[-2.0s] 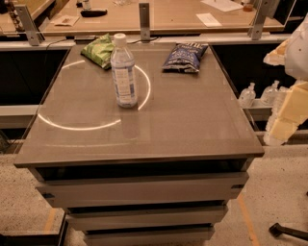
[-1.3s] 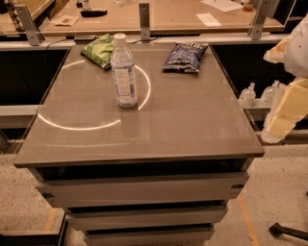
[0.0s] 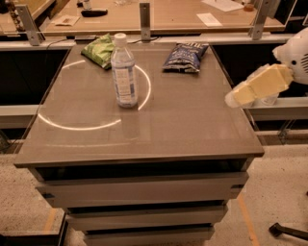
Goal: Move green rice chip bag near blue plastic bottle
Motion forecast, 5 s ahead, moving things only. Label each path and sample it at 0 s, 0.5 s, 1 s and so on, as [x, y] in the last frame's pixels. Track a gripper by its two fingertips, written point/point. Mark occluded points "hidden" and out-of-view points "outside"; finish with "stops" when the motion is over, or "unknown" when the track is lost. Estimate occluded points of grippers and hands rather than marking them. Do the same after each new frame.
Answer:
robot gripper: [230, 102]/[231, 96] [217, 92]/[219, 86] [205, 82]/[207, 76] [193, 72]/[195, 66] [180, 61]/[182, 56] [176, 61]/[179, 56] [166, 61]/[168, 56] [153, 63]/[154, 58] [140, 66]/[139, 61] [131, 69]/[128, 63] [130, 69]/[127, 63]

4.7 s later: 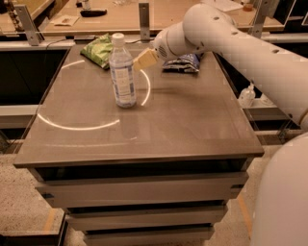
robot gripper: [130, 70]/[127, 63] [130, 69]/[127, 62] [123, 67]/[121, 59] [113, 66]/[112, 56] [104, 69]/[104, 57] [100, 72]/[101, 58] [98, 72]/[99, 56] [95, 70]/[97, 53] [90, 66]/[93, 49] [93, 60]/[95, 53] [100, 57]/[101, 52]

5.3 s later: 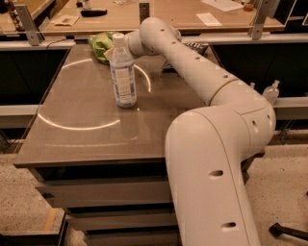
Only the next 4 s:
green rice chip bag: [105, 47] [115, 47] [126, 46] [135, 46] [141, 48] [144, 53] [143, 58] [143, 62] [143, 66]
robot gripper: [105, 55]/[106, 50] [117, 54]/[117, 49] [128, 54]/[128, 49] [138, 51]/[138, 47] [144, 54]/[144, 49] [147, 59]/[148, 54] [146, 64]/[147, 59] [146, 68]/[146, 63] [145, 72]/[146, 67]

